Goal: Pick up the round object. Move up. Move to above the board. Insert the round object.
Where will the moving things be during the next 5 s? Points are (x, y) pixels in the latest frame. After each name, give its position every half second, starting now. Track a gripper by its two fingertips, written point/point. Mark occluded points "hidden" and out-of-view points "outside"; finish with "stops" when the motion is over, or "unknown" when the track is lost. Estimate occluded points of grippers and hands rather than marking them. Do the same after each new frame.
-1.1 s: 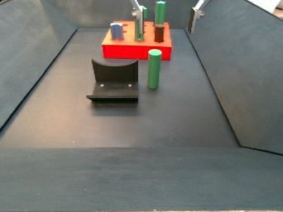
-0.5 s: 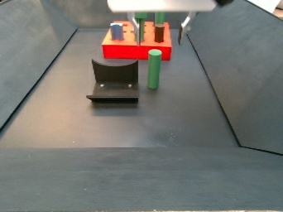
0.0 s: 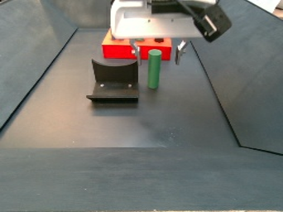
green cylinder: (154, 69) (156, 69) (159, 69) (161, 69) (159, 68) (158, 62) (158, 41) (152, 18) (147, 0) hidden hidden
gripper: (142, 63)/(174, 62) (143, 68)/(174, 67) (145, 69)/(175, 68) (154, 69)/(167, 68) (152, 69)/(166, 68) (151, 62)/(165, 61) (150, 42)/(165, 42) (143, 11)/(160, 12) outside outside outside

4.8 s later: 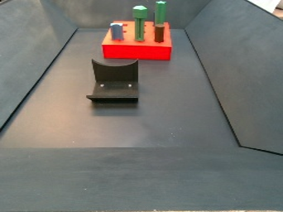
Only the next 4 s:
green cylinder: hidden hidden hidden hidden (138, 1) (138, 8) (137, 19) (138, 19) (143, 18)
gripper: outside outside outside outside outside (135, 7)/(145, 8) (131, 17)/(142, 18) (132, 17)/(142, 18) (138, 16)/(148, 17)

